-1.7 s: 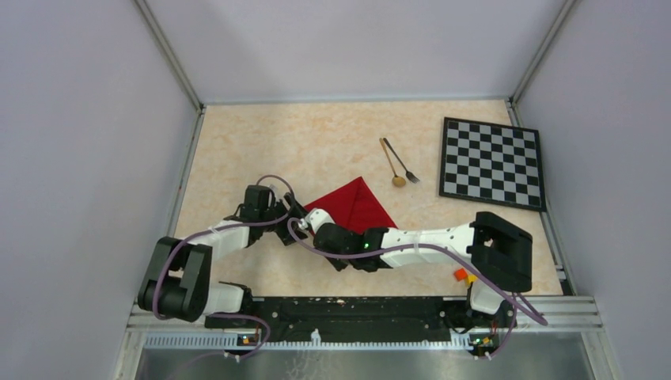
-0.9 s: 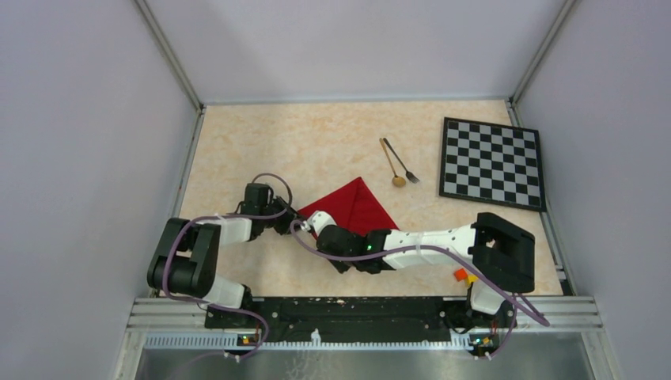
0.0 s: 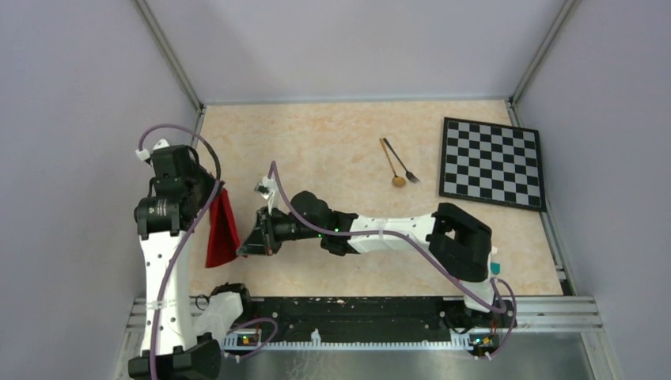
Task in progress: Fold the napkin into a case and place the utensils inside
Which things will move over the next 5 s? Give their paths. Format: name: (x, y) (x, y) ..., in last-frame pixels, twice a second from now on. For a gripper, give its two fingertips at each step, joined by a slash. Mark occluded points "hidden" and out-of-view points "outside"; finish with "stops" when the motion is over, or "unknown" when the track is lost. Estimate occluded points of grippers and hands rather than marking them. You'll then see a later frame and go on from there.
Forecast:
red napkin: (220, 228) (272, 225) (297, 224) (298, 224) (299, 224) (299, 225) (300, 225) (300, 226) (300, 227) (301, 228) (310, 227)
robot's left gripper: (219, 185)/(219, 185) (303, 195)/(303, 195) (323, 195)/(346, 194) (311, 232)/(328, 232) (320, 253)/(332, 255) (320, 258)/(325, 259) (326, 255)/(326, 255) (333, 257)/(333, 257) (333, 258)/(339, 259) (305, 229)/(325, 230) (287, 212)/(308, 208)
robot's right gripper: (237, 253)/(237, 253) (308, 247)/(308, 247) (333, 252)/(337, 254) (342, 248)/(348, 249) (335, 254)/(338, 255) (335, 258)/(336, 258) (334, 258)/(334, 258) (334, 258)/(335, 258) (336, 260)/(336, 260) (338, 260)/(344, 261) (338, 257)/(339, 257)

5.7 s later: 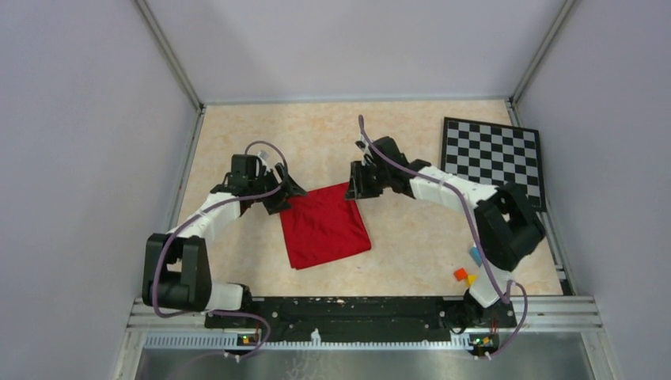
robot's left gripper: (292, 205)/(306, 193) (283, 206)/(297, 194) (289, 193)/(302, 181) (288, 199)/(301, 187) (281, 198)/(298, 186) (236, 189)/(254, 171) (235, 196)/(252, 178) (235, 195)/(251, 177) (244, 197)/(259, 180) (282, 231)/(292, 210) (291, 222)/(298, 206)
robot's right gripper: (346, 198)/(353, 197) (343, 198)/(344, 198) (342, 202)/(345, 202) (366, 237)/(368, 237) (369, 221)/(380, 217) (305, 254)/(326, 239) (305, 266)/(320, 254) (315, 262)/(322, 257) (321, 257)/(321, 257) (326, 246)/(327, 246) (330, 244)/(330, 244)

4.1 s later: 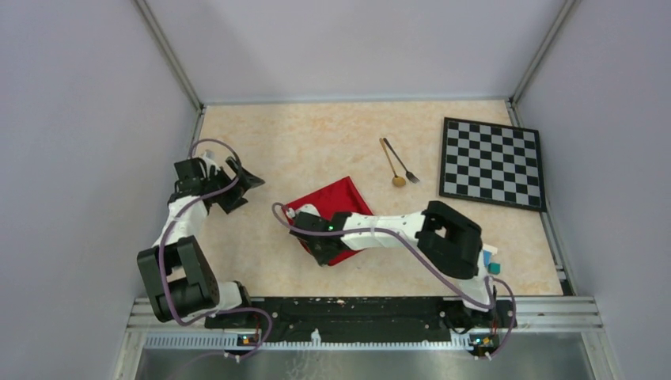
red napkin: (331, 220) (333, 221) (335, 221) (337, 221) (339, 222) (328, 228) (330, 234) (331, 238) (328, 240) stops
robot's left gripper: (248, 199)/(263, 182) (285, 230)/(295, 210) (292, 221)/(298, 207) (296, 207)/(296, 207) (303, 206)/(303, 206) (284, 214)/(284, 214) (276, 222)/(276, 222) (288, 218)/(288, 218) (281, 220)/(288, 217) (299, 214)/(299, 214) (304, 221)/(304, 221)
robot's right gripper: (323, 258)/(324, 257) (326, 246)/(326, 246) (330, 243)/(330, 243) (335, 253)/(335, 253) (344, 258)/(344, 258) (328, 267)/(328, 267) (319, 274)/(319, 274) (327, 275)/(327, 275) (323, 280)/(323, 280) stops

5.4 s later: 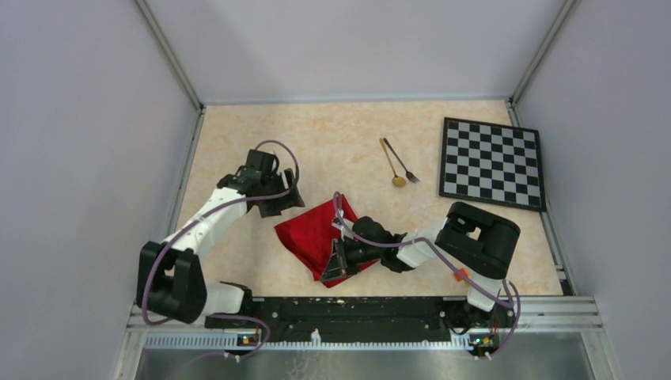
red napkin: (326, 239) (327, 239) (329, 239) (329, 239) (329, 240) (330, 241) (331, 242) (334, 243) (345, 244) (350, 248) (349, 250)
robot's left gripper: (281, 212)/(302, 204) (269, 240)/(289, 224) (276, 244)/(291, 227) (280, 237)/(288, 227) (278, 227)/(278, 227) (270, 225)/(270, 225) (282, 221)/(282, 221) (294, 216)/(294, 216) (309, 214)/(309, 214) stops
robot's right gripper: (321, 278)/(321, 278) (324, 279)/(324, 279) (323, 272)/(324, 272) (324, 271)/(324, 271) (323, 273)/(323, 273) (322, 277)/(322, 277) (326, 283)/(326, 283) (329, 284)/(329, 284) (338, 282)/(339, 282) (337, 255)/(345, 254) (326, 224)/(326, 224)

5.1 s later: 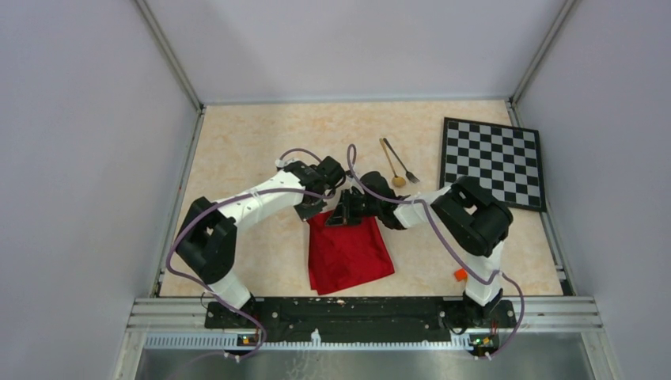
red napkin: (349, 250) (351, 248) (352, 246) (352, 246) (352, 246) (351, 245) (350, 245) (347, 244) (343, 244) (343, 239) (345, 230)
robot's left gripper: (307, 214)/(307, 214) (310, 212)/(310, 212) (324, 207)/(324, 207) (326, 207)/(326, 207) (326, 207)/(326, 207) (321, 206)/(321, 206) (320, 206)/(320, 206) (318, 205)/(318, 205) (292, 217)/(302, 209) (275, 214)/(300, 203) (289, 231)/(312, 221)
robot's right gripper: (326, 223)/(326, 223) (320, 220)/(320, 220) (329, 219)/(331, 220) (336, 222)/(347, 223) (318, 226)/(331, 222) (312, 229)/(325, 226) (313, 232)/(327, 230) (315, 241)/(328, 239) (304, 258)/(316, 252) (322, 257)/(331, 255) (372, 240)/(374, 240)

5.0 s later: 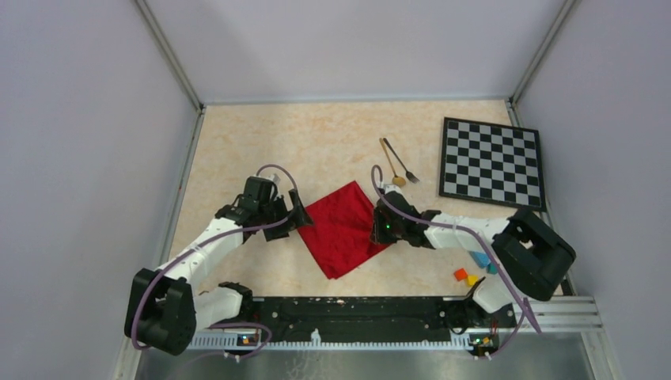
red napkin: (345, 229) (342, 227) (342, 227) (341, 225) (340, 224) (346, 226) (345, 226) (347, 226) (346, 228) (326, 234) (328, 237)
robot's left gripper: (290, 233)/(313, 223) (272, 219)/(293, 204) (260, 220)/(277, 202) (260, 221)/(277, 203) (271, 233)/(286, 215) (290, 242)/(297, 222) (292, 235)/(301, 216) (294, 227)/(300, 217) (296, 220)/(296, 220) (283, 217)/(283, 217) (284, 221)/(284, 221)
robot's right gripper: (372, 237)/(374, 237) (330, 258)/(349, 243) (329, 276)/(342, 261) (334, 270)/(339, 265) (338, 264)/(339, 263) (335, 251)/(335, 250) (337, 249)/(337, 249) (338, 247)/(338, 247) (338, 251)/(338, 250) (328, 273)/(328, 273) (332, 275)/(333, 275)

